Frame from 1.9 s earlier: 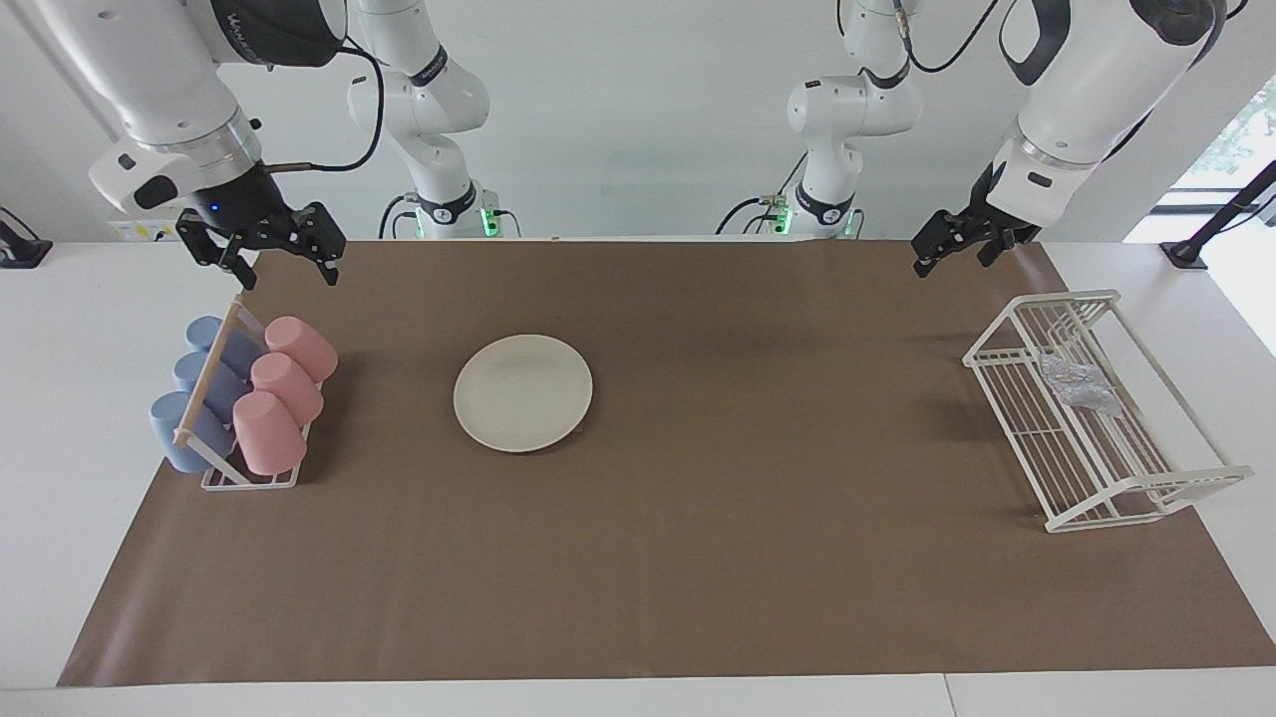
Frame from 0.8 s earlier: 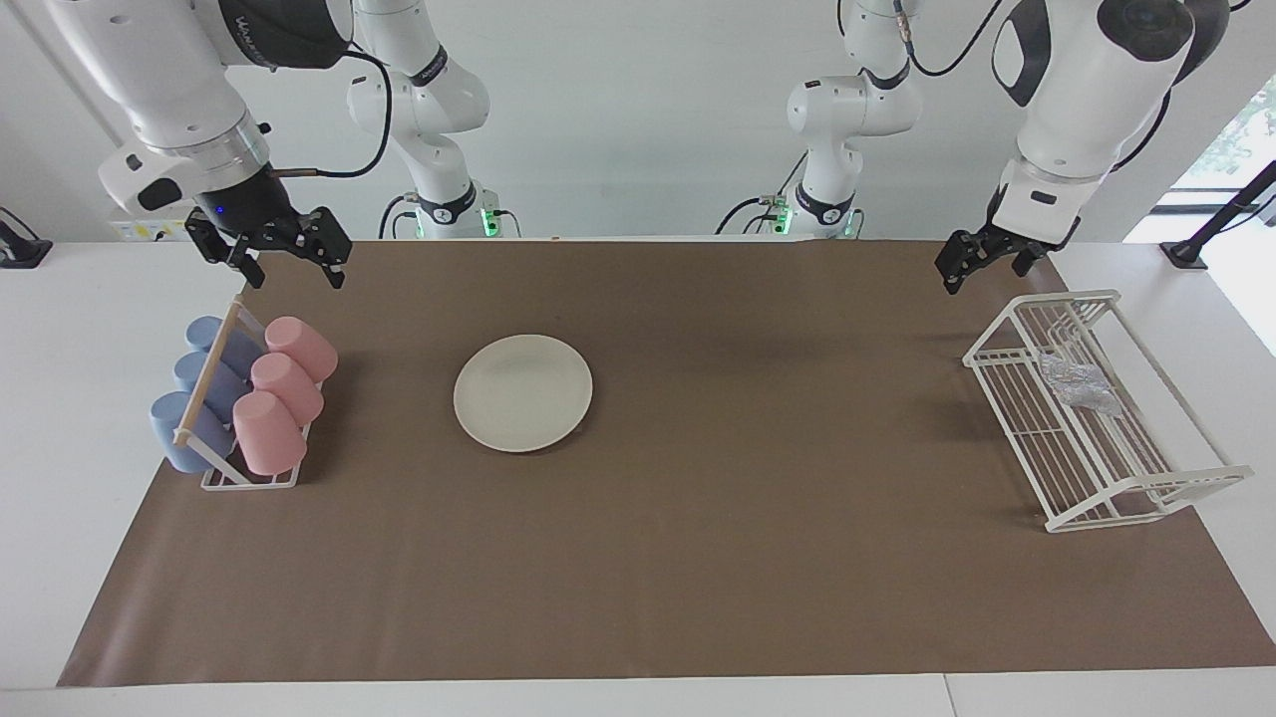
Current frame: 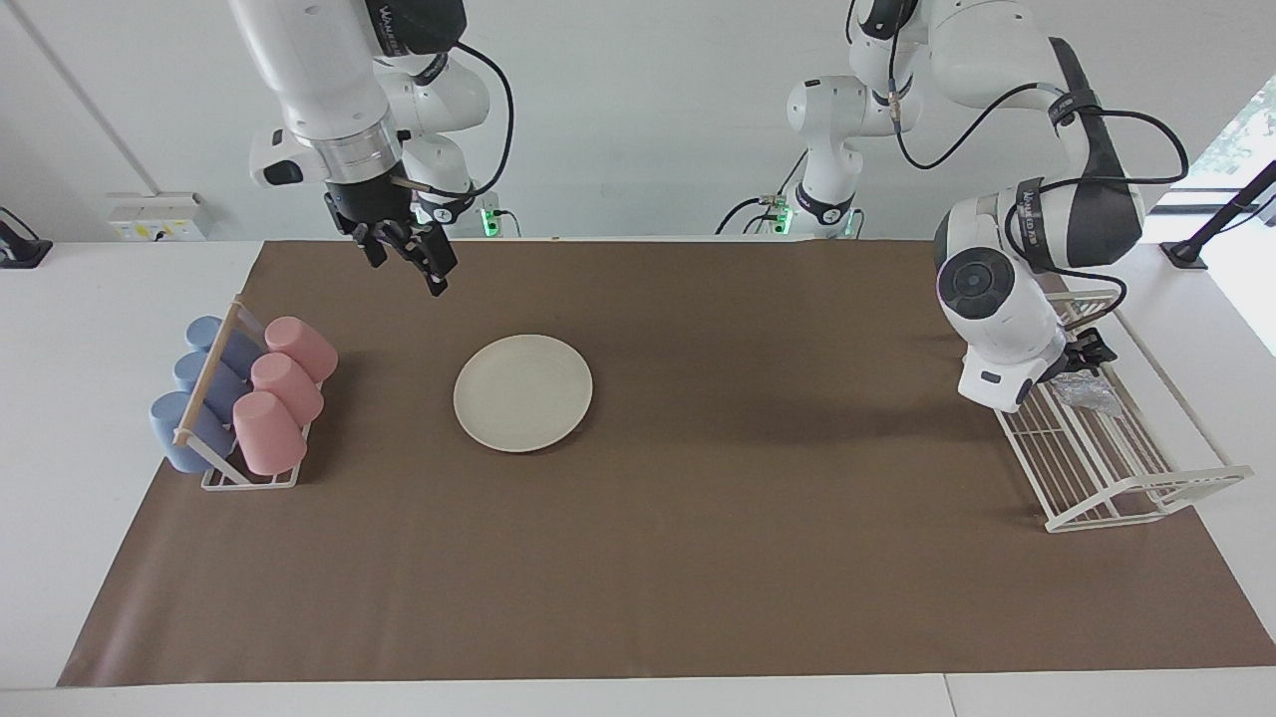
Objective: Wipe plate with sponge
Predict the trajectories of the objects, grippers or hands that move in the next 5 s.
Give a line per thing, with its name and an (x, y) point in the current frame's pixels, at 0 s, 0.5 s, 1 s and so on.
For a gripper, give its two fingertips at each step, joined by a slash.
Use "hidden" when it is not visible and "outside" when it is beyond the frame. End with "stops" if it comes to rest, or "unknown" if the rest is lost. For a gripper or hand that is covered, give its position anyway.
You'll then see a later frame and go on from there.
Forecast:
silver mesh sponge: (1079, 384) (1079, 385) (1084, 388) (1072, 388) (1034, 380) (948, 349) (859, 317) (798, 297) (747, 290) (735, 286) (732, 283)
robot's left gripper: (1023, 395)/(1092, 371) (1025, 397)/(1090, 371) (1055, 389)/(1069, 383) (1067, 387)/(1071, 385) (1000, 360)/(1003, 359) (932, 333)/(934, 332) (850, 299)/(851, 300) (800, 284)/(800, 285) (763, 274)/(762, 276) (756, 267)/(755, 269) (753, 266)/(753, 268)
robot's right gripper: (382, 265)/(439, 291) (436, 271)/(474, 307) (474, 267)/(504, 305) (484, 265)/(506, 306) (512, 255)/(536, 296) (562, 266)/(589, 314) (641, 267)/(668, 316) (675, 260)/(707, 304) (686, 265)/(715, 310) (705, 260)/(732, 303) (707, 260)/(730, 298)

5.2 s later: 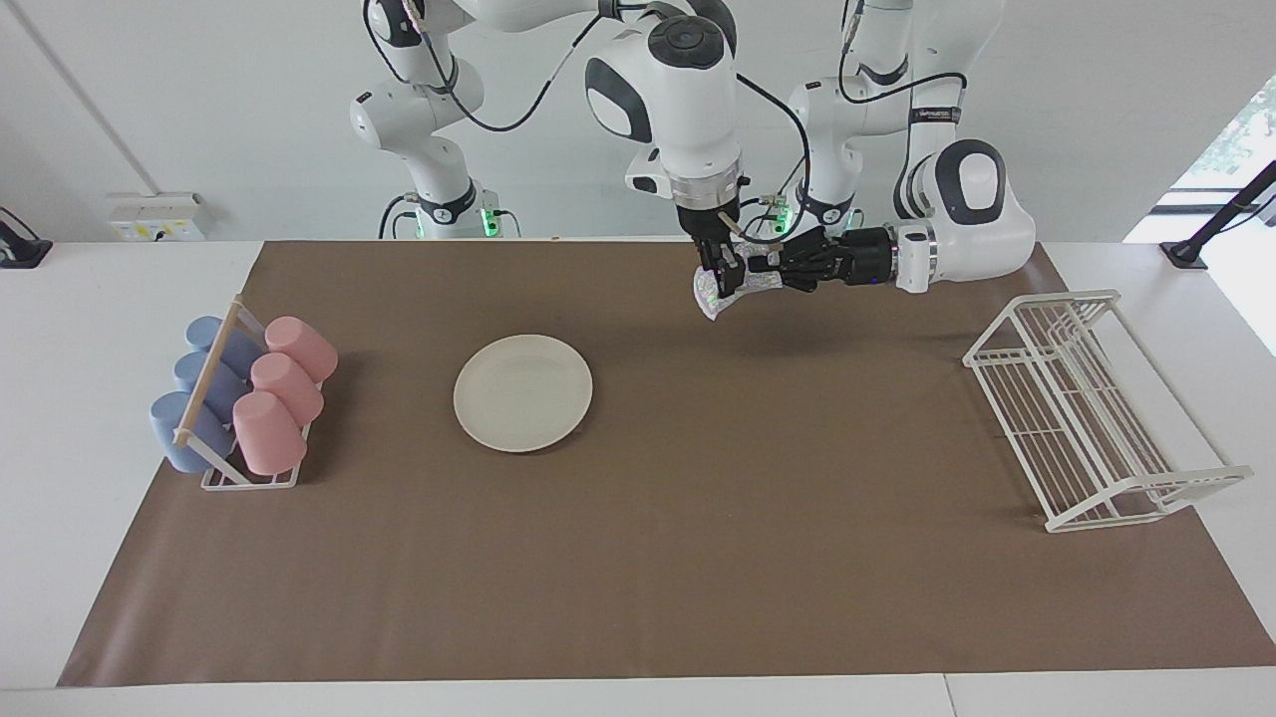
silver mesh sponge: (732, 283) (731, 281) (727, 277) (691, 285) (630, 329) (573, 352) (521, 360) (512, 367) (545, 368) (545, 377) (514, 388)
robot's left gripper: (753, 266)/(752, 268) (751, 265)/(751, 267) (744, 262)/(744, 264) (757, 248)/(755, 275) (788, 258)/(790, 290) (813, 262)/(831, 288) (852, 263)/(887, 283) (872, 264)/(917, 282) (881, 262)/(927, 280) stops
robot's right gripper: (710, 267)/(728, 297) (721, 284)/(723, 288) (713, 281)/(715, 284) (674, 293)/(676, 296) (589, 355)/(591, 358) (553, 365)/(554, 368) (510, 370)/(511, 373) (484, 383)/(485, 386) (538, 378)/(539, 381) (542, 385)/(543, 388) (481, 403)/(482, 406)

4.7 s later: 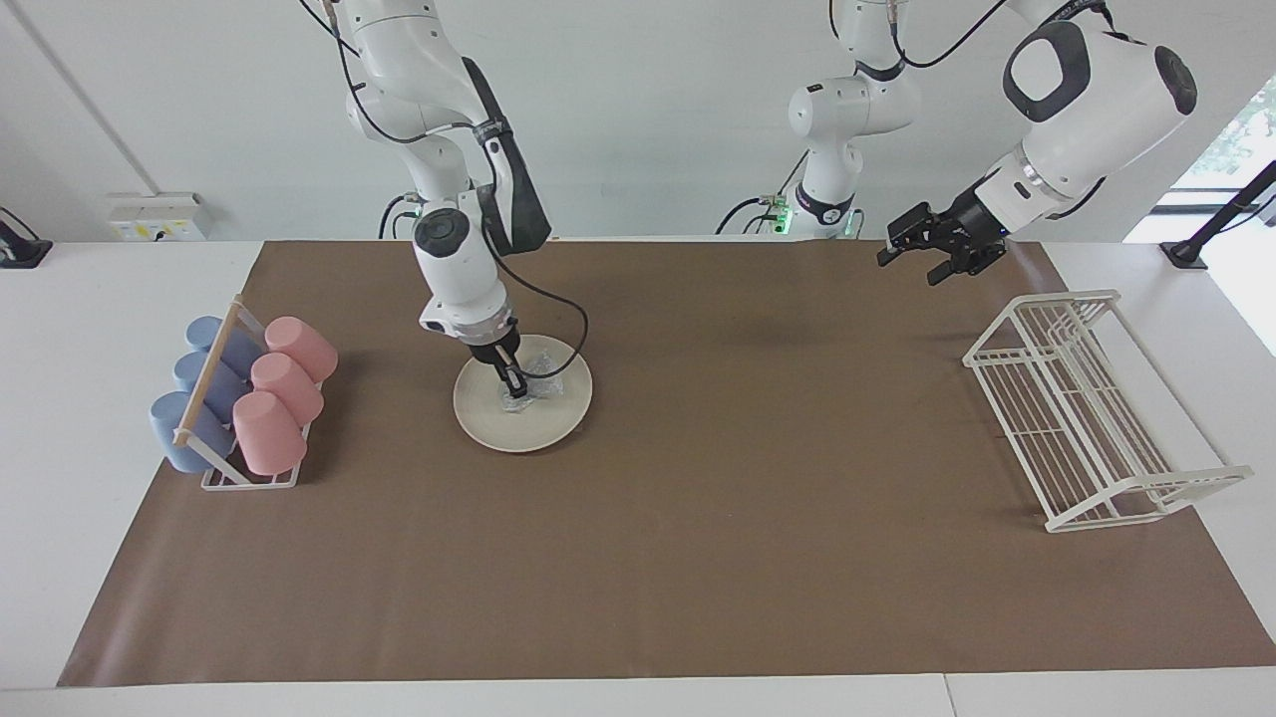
silver mesh sponge: (528, 384) (501, 392) (546, 376) (579, 357) (621, 317) (651, 284) stops
robot's left gripper: (883, 261)/(930, 279) (883, 261)/(930, 279) (883, 261)/(930, 279) (883, 261)/(930, 279) (882, 260)/(929, 279) (825, 256)/(856, 278) (740, 251)/(759, 279) (690, 249)/(709, 283) (671, 256)/(684, 279) (669, 266)/(670, 268) (671, 267)/(672, 269)
robot's right gripper: (500, 398)/(501, 401) (484, 402)/(485, 405) (552, 384)/(553, 387) (563, 375)/(565, 378) (616, 321)/(617, 324) (641, 287)/(642, 290) stops

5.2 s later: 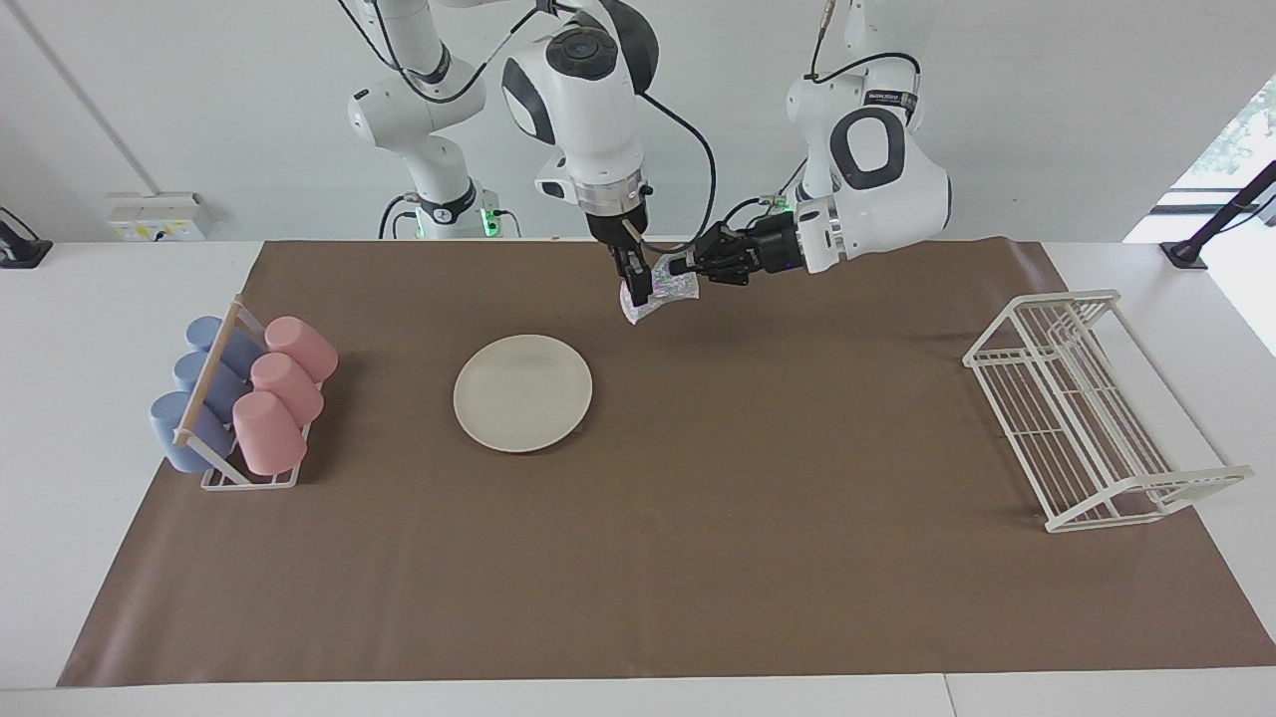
silver mesh sponge: (658, 287) (701, 305) (763, 325) (844, 308) (899, 293) (993, 309) (1058, 359) (1084, 383) stops
robot's left gripper: (676, 270)/(677, 272) (727, 295)/(728, 296) (775, 306)/(778, 306) (842, 286)/(846, 285) (896, 277)/(899, 276) (968, 299)/(971, 297) (1043, 354)/(1046, 353) (1060, 377)/(1063, 375) (1055, 385)/(1063, 380) (1037, 394)/(1079, 372) (1007, 389)/(1073, 361)
robot's right gripper: (623, 276)/(639, 306) (527, 293)/(571, 322) (419, 310)/(481, 313) (366, 311)/(429, 304) (364, 312)/(430, 304) (321, 308)/(390, 302) (285, 298)/(358, 292) (272, 297)/(343, 292) stops

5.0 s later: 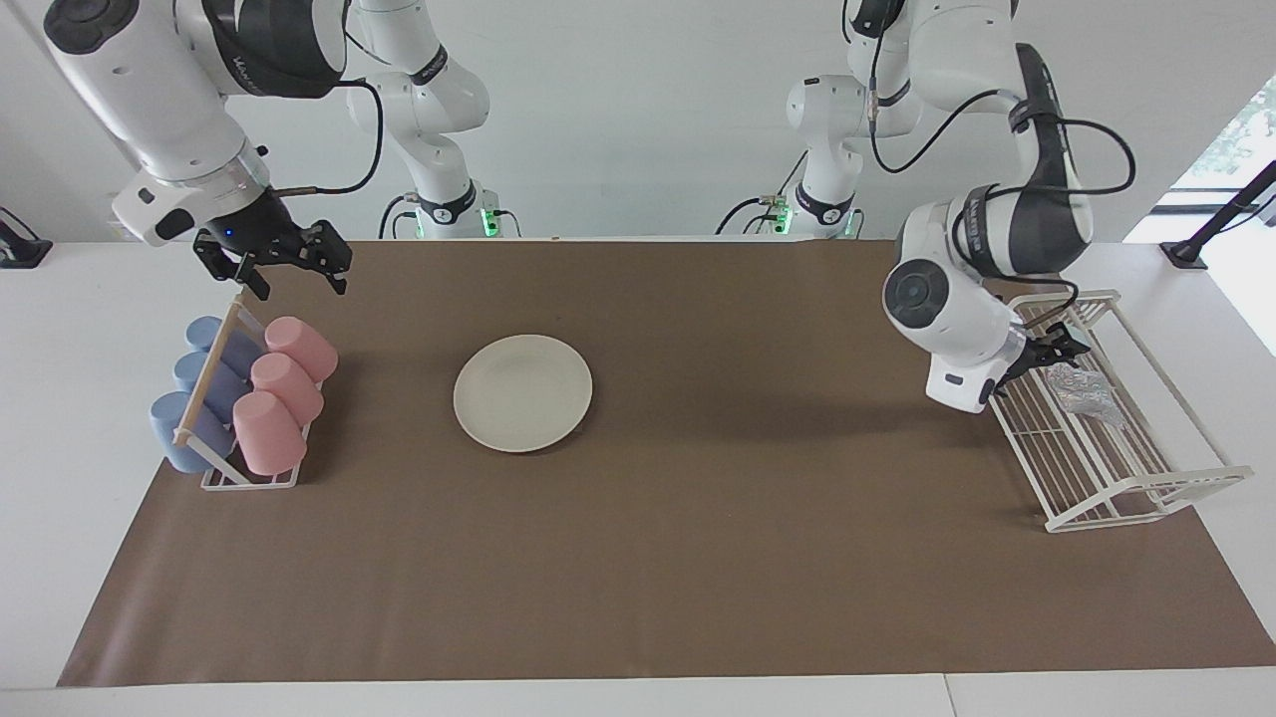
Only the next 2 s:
robot's left gripper: (1007, 388)/(1073, 360) (971, 351)/(1036, 324) (955, 290)/(1011, 270) (926, 261)/(985, 247) (924, 274)/(982, 264)

